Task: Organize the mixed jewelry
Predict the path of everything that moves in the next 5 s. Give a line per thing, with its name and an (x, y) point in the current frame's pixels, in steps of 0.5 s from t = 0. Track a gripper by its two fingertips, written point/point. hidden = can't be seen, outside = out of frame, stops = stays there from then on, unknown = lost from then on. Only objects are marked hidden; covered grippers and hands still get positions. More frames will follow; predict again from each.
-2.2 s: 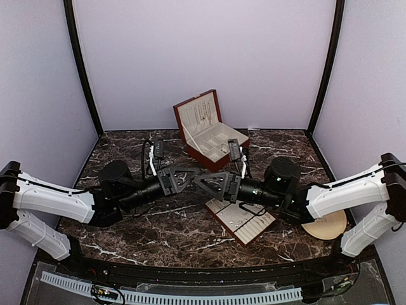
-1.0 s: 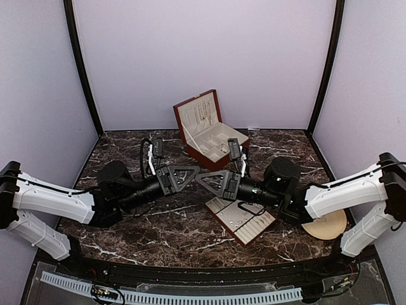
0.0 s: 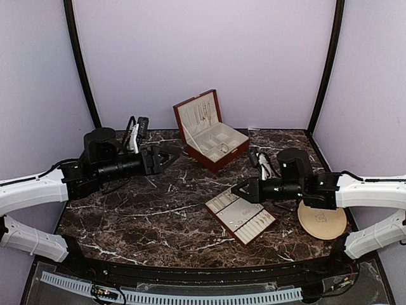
small earring: (232, 190) (243, 216) (247, 216) stops
robot's left gripper: (169, 157)/(179, 156) (156, 153)/(168, 158) (153, 157)/(165, 164) stops
robot's right gripper: (232, 190)/(234, 190) (244, 215)/(246, 214) (248, 215)/(251, 214) (250, 215)/(253, 214) (249, 215)/(252, 214) (249, 216)/(252, 215) (249, 216)/(252, 215) (249, 217)/(252, 216) (248, 217)/(251, 216) (248, 217)/(251, 216) (246, 215)/(253, 212)

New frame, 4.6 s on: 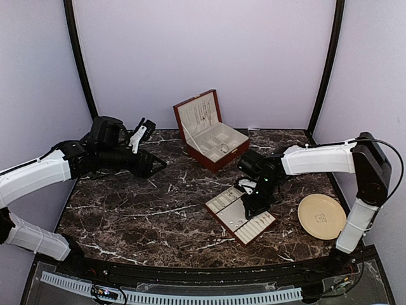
robot's right gripper: (247, 218)/(251, 216) (245, 214)/(253, 211) (247, 210)/(252, 208) (249, 212)/(252, 211) (247, 213)/(250, 211) (247, 215)/(250, 214) (245, 216)/(248, 215) (240, 216)/(242, 215) (240, 211)/(248, 208) (239, 215)/(249, 213) (239, 216)/(249, 214)

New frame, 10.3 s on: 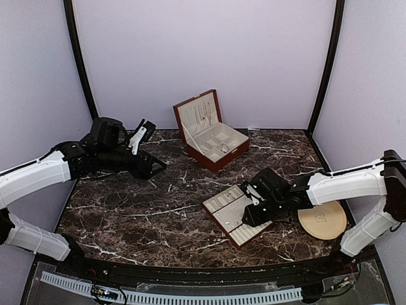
robot's left gripper: (154, 159)/(165, 167) (154, 159)/(165, 166) (154, 158)/(165, 166) (154, 159)/(165, 166) (154, 159)/(165, 166) (154, 159)/(165, 166) (154, 159)/(165, 166) (153, 158)/(165, 166) (150, 160)/(162, 167) (162, 182)/(171, 186) (164, 199)/(173, 199)
robot's right gripper: (243, 220)/(249, 218) (243, 218)/(247, 216) (243, 218)/(247, 217) (244, 218)/(247, 216) (244, 219)/(247, 217) (244, 218)/(247, 217) (243, 219)/(247, 217) (242, 219)/(248, 216) (240, 206)/(247, 203) (238, 192)/(251, 190) (237, 182)/(249, 182)

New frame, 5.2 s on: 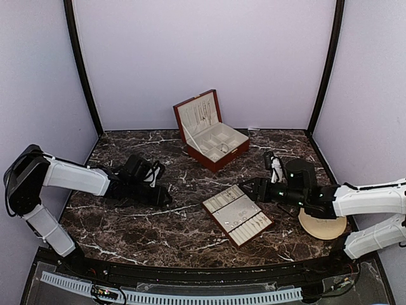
small earring: (164, 213) (164, 213) (164, 213) hidden (164, 213) (164, 213) (164, 213) (164, 211) (178, 204) (192, 205) (206, 211)
robot's left gripper: (164, 200)/(172, 200) (166, 200)/(175, 202) (168, 204)/(176, 207) (165, 209)/(172, 212) (158, 208)/(166, 212) (157, 213)/(162, 215) (161, 213)/(162, 214) (162, 214)/(163, 214) (173, 199)/(173, 199) (199, 209)/(199, 209) (204, 212)/(205, 212)
robot's right gripper: (240, 185)/(252, 185) (240, 188)/(251, 188) (240, 190)/(251, 190) (240, 190)/(251, 190) (240, 190)/(251, 190) (240, 191)/(251, 191) (241, 191)/(252, 191) (242, 189)/(253, 189) (241, 192)/(249, 186) (228, 217)/(233, 202) (211, 221)/(217, 207)

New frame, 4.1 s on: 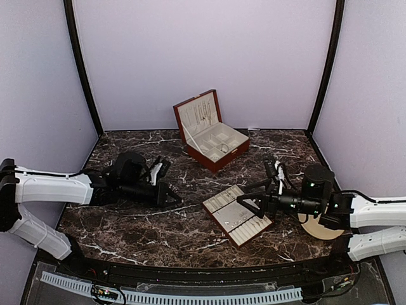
small earring: (183, 201) (196, 207) (207, 212) (207, 213) (207, 214) (207, 214) (223, 211) (240, 208) (245, 209) (248, 209) (250, 208)
robot's left gripper: (181, 201)/(181, 201) (201, 210)/(201, 210) (205, 212)/(205, 212) (205, 214)/(205, 214) (205, 214)/(205, 214) (204, 214)/(207, 213) (188, 191)/(193, 190) (146, 159)/(154, 160) (143, 159)/(152, 162) (144, 160)/(153, 163) (156, 164)/(161, 167)
robot's right gripper: (238, 199)/(244, 190) (223, 222)/(228, 207) (210, 223)/(215, 209) (205, 219)/(209, 209) (205, 217)/(207, 213) (207, 215)/(208, 212) (234, 196)/(235, 195) (244, 205)/(245, 204) (247, 211)/(248, 210) (251, 208)/(252, 208) (247, 201)/(248, 201)

